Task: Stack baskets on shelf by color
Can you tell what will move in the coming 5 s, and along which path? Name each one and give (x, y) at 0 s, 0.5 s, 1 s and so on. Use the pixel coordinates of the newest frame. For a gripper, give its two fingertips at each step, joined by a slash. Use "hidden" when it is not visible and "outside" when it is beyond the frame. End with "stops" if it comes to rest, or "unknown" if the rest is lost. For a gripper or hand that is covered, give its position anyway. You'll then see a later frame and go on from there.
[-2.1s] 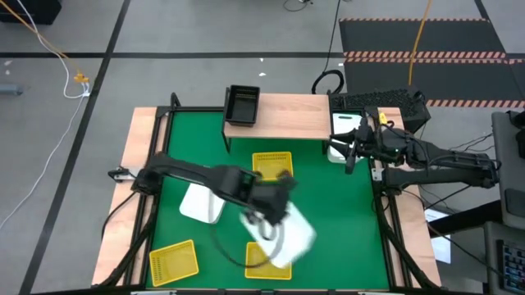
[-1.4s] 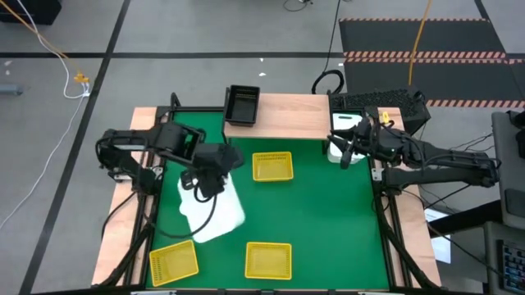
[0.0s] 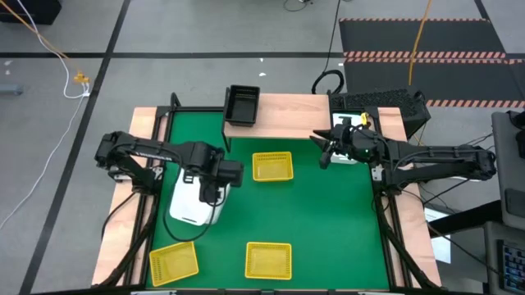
robot's left gripper: (219, 182)/(217, 182) (220, 186)/(218, 187) (222, 187)/(216, 189) (219, 170)/(209, 176) (203, 157)/(206, 168) (206, 166)/(209, 176) (210, 171)/(210, 172) (203, 168)/(203, 168) (204, 174)/(204, 175) (197, 162)/(198, 170) (210, 175)/(212, 179)
robot's right gripper: (309, 136)/(313, 131) (309, 136)/(313, 131) (309, 136)/(313, 131) (309, 136)/(313, 131) (309, 137)/(312, 133) (308, 139)/(310, 134) (308, 145)/(309, 140) (308, 145)/(309, 139) (308, 145)/(309, 139) (309, 141)/(311, 136) (323, 152)/(326, 148)

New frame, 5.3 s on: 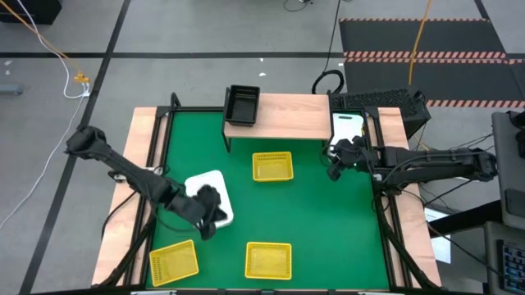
white plastic basket: (346, 138) (346, 138) (346, 138) (346, 138) (346, 138) (346, 138) (350, 155) (319, 186) (268, 184) (214, 174) (204, 177)
robot's left gripper: (227, 216)/(228, 218) (217, 236)/(217, 237) (190, 223)/(190, 223) (198, 210)/(198, 210) (232, 192)/(234, 198) (239, 188)/(243, 198) (234, 191)/(237, 199) (219, 184)/(223, 191) (199, 153)/(204, 160) (191, 143)/(196, 151) (191, 143)/(196, 151)
robot's right gripper: (325, 156)/(329, 152) (318, 153)/(321, 149) (318, 162)/(321, 158) (329, 159)/(331, 154) (348, 157)/(353, 150) (342, 159)/(345, 152) (339, 172)/(339, 172) (322, 205)/(322, 205) (262, 205)/(262, 205) (214, 195)/(214, 195) (211, 199)/(211, 199)

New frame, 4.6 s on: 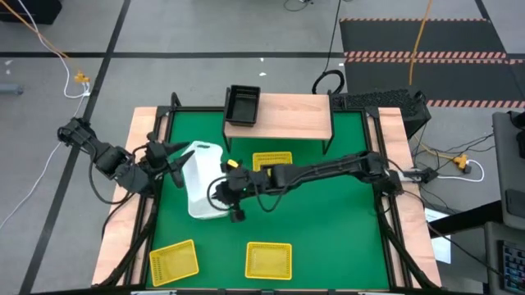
white plastic basket: (203, 172) (204, 178) (205, 184) (207, 188) (207, 188) (207, 188) (208, 187) (211, 186) (213, 184) (210, 190) (209, 191)
robot's left gripper: (191, 143)/(196, 151) (191, 143)/(196, 151) (191, 144)/(196, 152) (193, 153)/(197, 160) (203, 160)/(207, 166) (204, 151)/(208, 159) (206, 156)/(209, 163) (206, 157)/(206, 157) (208, 159)/(208, 159) (199, 168)/(199, 170) (207, 172)/(208, 177)
robot's right gripper: (211, 197)/(211, 197) (211, 203)/(211, 203) (211, 209)/(211, 207) (211, 208)/(211, 196) (274, 175)/(276, 167) (299, 154)/(301, 146) stops

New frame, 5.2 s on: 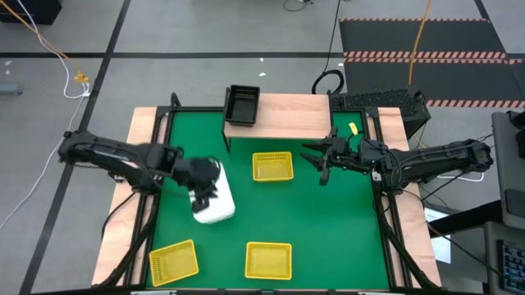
white plastic basket: (210, 193) (210, 193) (210, 193) (207, 194) (200, 178) (225, 131) (269, 88) (279, 91) (276, 98) stops
white plastic basket: (210, 195) (210, 195) (210, 195) (207, 195) (201, 180) (225, 132) (269, 89) (279, 93) (276, 100) (278, 104) (276, 105)
white plastic basket: (209, 191) (209, 191) (209, 191) (206, 192) (200, 176) (225, 128) (269, 85) (279, 88) (276, 94) (278, 98) (276, 99)
robot's left gripper: (217, 190)/(218, 196) (224, 209)/(226, 215) (223, 213)/(224, 219) (224, 219)/(225, 225) (209, 206)/(209, 207) (237, 163)/(237, 164) (283, 116)/(283, 117) (283, 118)/(283, 118) (281, 124)/(281, 124) (281, 122)/(281, 125) (276, 123)/(276, 124)
robot's right gripper: (300, 153)/(301, 144) (300, 153)/(301, 145) (299, 153)/(301, 145) (299, 153)/(301, 145) (300, 153)/(301, 145) (300, 152)/(301, 144) (299, 153)/(301, 145) (310, 147)/(313, 139) (316, 145)/(318, 137) stops

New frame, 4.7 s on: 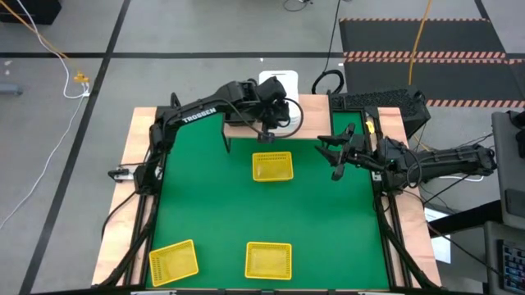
yellow mesh basket: (174, 263) (174, 263) (174, 263) (174, 263) (174, 263) (174, 263) (174, 263) (174, 263) (183, 259) (231, 237) (266, 240)
robot's left gripper: (280, 123)/(280, 125) (276, 121)/(275, 123) (274, 122)/(274, 125) (268, 115)/(269, 127) (243, 136)/(244, 147) (195, 209)/(197, 216) (179, 241)/(181, 247) (175, 243)/(177, 250) (183, 247)/(183, 247) (235, 221)/(235, 221) (275, 224)/(274, 224)
robot's right gripper: (316, 145)/(318, 137) (316, 145)/(318, 137) (315, 145)/(318, 137) (314, 146)/(317, 138) (297, 154)/(299, 146) (302, 162)/(303, 154) (304, 158)/(305, 150) (304, 156)/(305, 148) (305, 155)/(306, 146) (306, 155)/(307, 146) (317, 155)/(318, 146)

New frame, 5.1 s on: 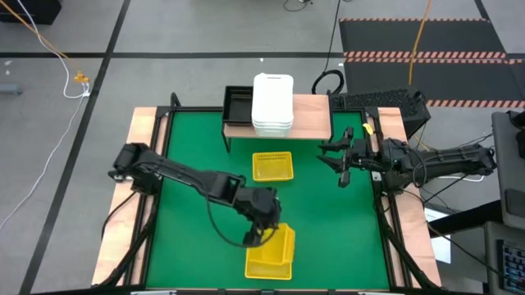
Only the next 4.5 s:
yellow mesh basket: (272, 243) (267, 247) (270, 261) (268, 269) (269, 270) (269, 270) (269, 270) (270, 268) stops
robot's left gripper: (278, 228)/(278, 228) (273, 233)/(273, 233) (274, 243)/(273, 247) (272, 254)/(269, 259) (274, 246)/(273, 250) (277, 252)/(273, 261) (278, 248)/(275, 259) (278, 251)/(277, 257) stops

